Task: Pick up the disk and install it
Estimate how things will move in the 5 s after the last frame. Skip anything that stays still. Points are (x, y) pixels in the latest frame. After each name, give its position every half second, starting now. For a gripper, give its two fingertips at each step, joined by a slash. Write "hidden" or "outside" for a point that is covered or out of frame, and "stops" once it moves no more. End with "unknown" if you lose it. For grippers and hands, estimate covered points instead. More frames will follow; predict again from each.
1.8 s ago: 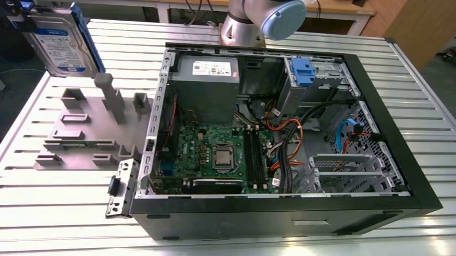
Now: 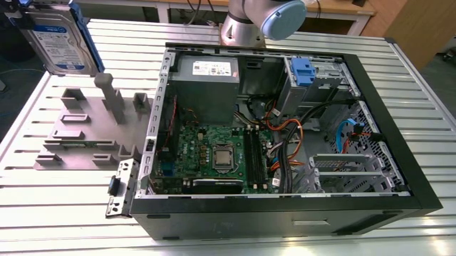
hard disk in blue caddy: (60, 41) (60, 40) (59, 39) (59, 38) (58, 38) (58, 37) (57, 36) (56, 34) stops
gripper: (37, 20)/(30, 29) (37, 19)/(30, 28) (36, 19)/(29, 27) (36, 18)/(29, 26) (35, 17)/(28, 26) (35, 16)/(28, 25) (34, 15)/(27, 24) (33, 14)/(26, 22) (33, 13)/(26, 21) stops

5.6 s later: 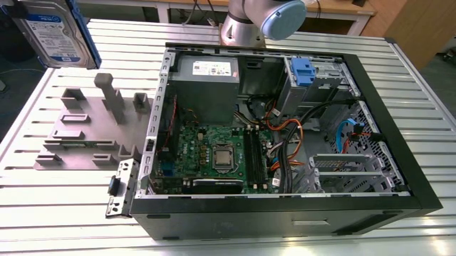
hard disk in blue caddy: (54, 31) (54, 30) (54, 29) (53, 28) (53, 27) (52, 26) (52, 25) (51, 24) stops
gripper: (31, 9)/(23, 18) (30, 8)/(23, 17) (30, 8)/(22, 16) (29, 6)/(21, 15) (28, 5)/(21, 13) (28, 4)/(20, 12) (27, 3)/(19, 11) (26, 2)/(19, 10) stops

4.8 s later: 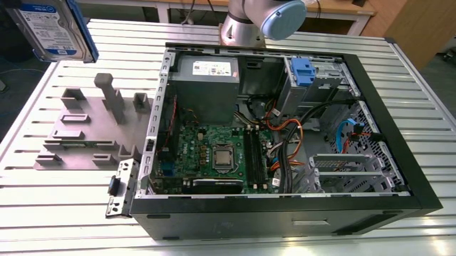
hard disk in blue caddy: (50, 22) (50, 22) (50, 21) (49, 20) (49, 19) (48, 18) (47, 17) (47, 17) stops
gripper: outside/(17, 8) outside/(17, 7) outside/(16, 7) outside/(16, 6) outside/(15, 5) outside/(14, 4) outside/(14, 2) outside/(13, 2) stops

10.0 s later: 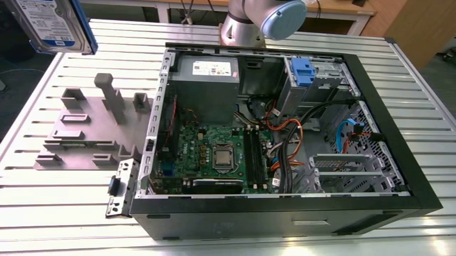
hard disk in blue caddy: (47, 11) (46, 9) (44, 6) (42, 3) stops

